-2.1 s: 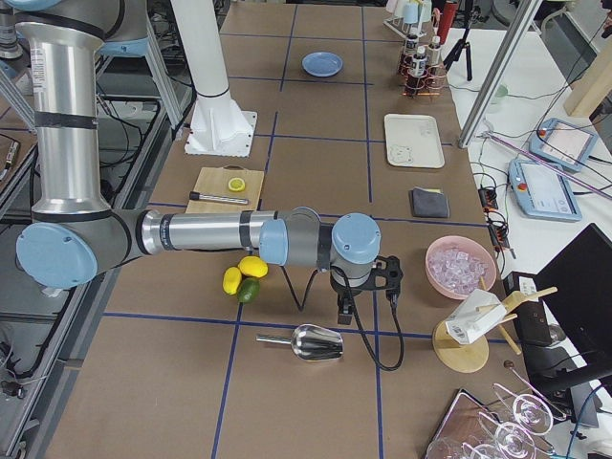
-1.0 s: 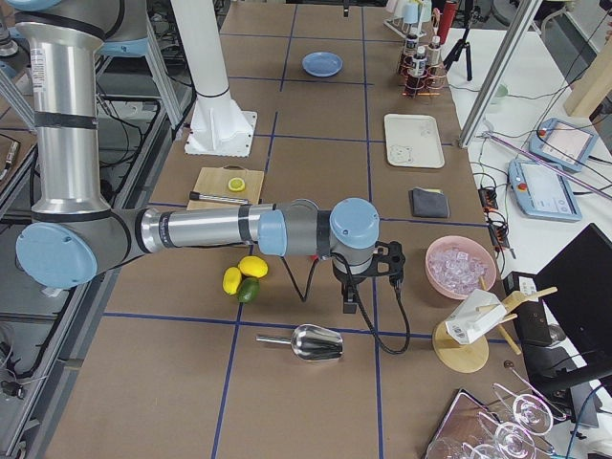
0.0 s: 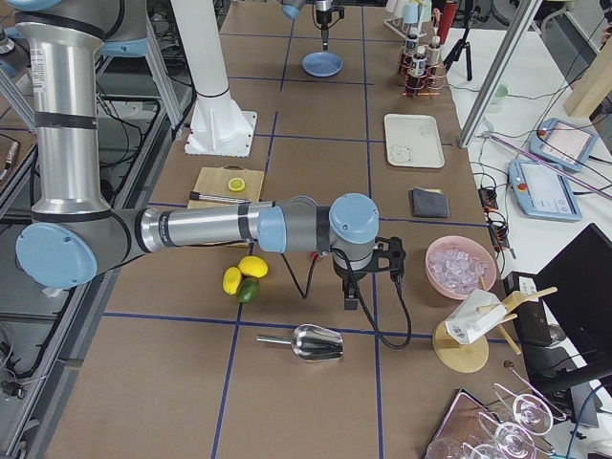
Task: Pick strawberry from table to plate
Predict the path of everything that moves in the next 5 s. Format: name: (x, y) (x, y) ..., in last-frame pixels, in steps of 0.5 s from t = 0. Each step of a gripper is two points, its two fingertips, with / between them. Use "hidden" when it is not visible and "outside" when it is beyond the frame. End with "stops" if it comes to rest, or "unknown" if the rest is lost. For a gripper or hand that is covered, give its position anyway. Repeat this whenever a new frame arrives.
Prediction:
blue plate: (322, 64) (322, 64) (322, 64) (320, 64) (327, 66) (348, 71) (358, 82) (345, 103) (331, 123) (322, 135) (322, 135)
left gripper: (351, 309)/(351, 296) (351, 308)/(351, 295) (352, 307)/(352, 294) (354, 304)/(354, 291) (358, 297)/(358, 284) (360, 291)/(360, 278) (360, 282)/(360, 270) (358, 268)/(358, 257) (356, 255)/(356, 244) (348, 250)/(348, 239) (334, 257)/(334, 246)
right gripper: (325, 52)/(325, 48) (323, 53)/(323, 50) (322, 55)/(322, 51) (320, 55)/(320, 52) (326, 55)/(326, 53) (344, 60)/(344, 57) (352, 71)/(352, 68) (340, 88)/(340, 84) (328, 105)/(328, 99) (326, 108)/(325, 101) (338, 93)/(335, 87)

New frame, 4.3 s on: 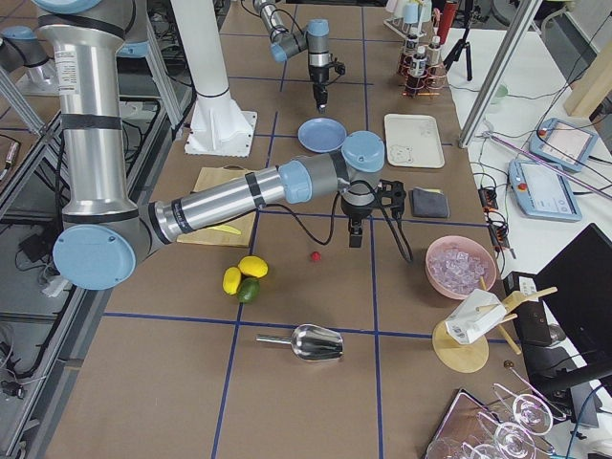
left gripper: (355, 247)/(355, 236) (340, 254)/(340, 243) (325, 261)/(325, 250) (316, 266)/(316, 254) (318, 265)/(318, 254) (317, 263)/(317, 255) (315, 261)/(315, 255) (319, 228)/(319, 224) (326, 188)/(326, 184) (332, 148)/(332, 144) (329, 140)/(329, 137)
right gripper: (321, 114)/(321, 107) (333, 99)/(331, 93) (345, 85)/(341, 79) (353, 76)/(347, 70) (353, 76)/(347, 70) (353, 76)/(347, 70) (353, 76)/(347, 70) (355, 65)/(351, 60) (359, 52)/(356, 47) (362, 39)/(361, 35) (362, 30)/(360, 25)

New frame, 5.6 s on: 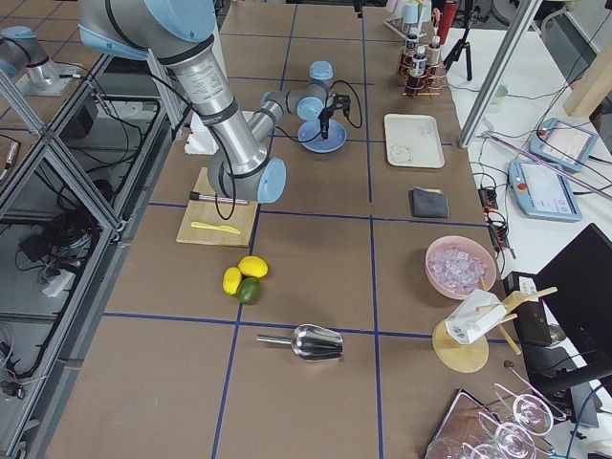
left gripper: (324, 139)/(324, 135) (324, 139)/(324, 133) (332, 153)/(335, 146) (350, 179)/(355, 173) (368, 206)/(375, 200) (357, 260)/(361, 251) (341, 320)/(342, 307) (337, 340)/(337, 326) stops

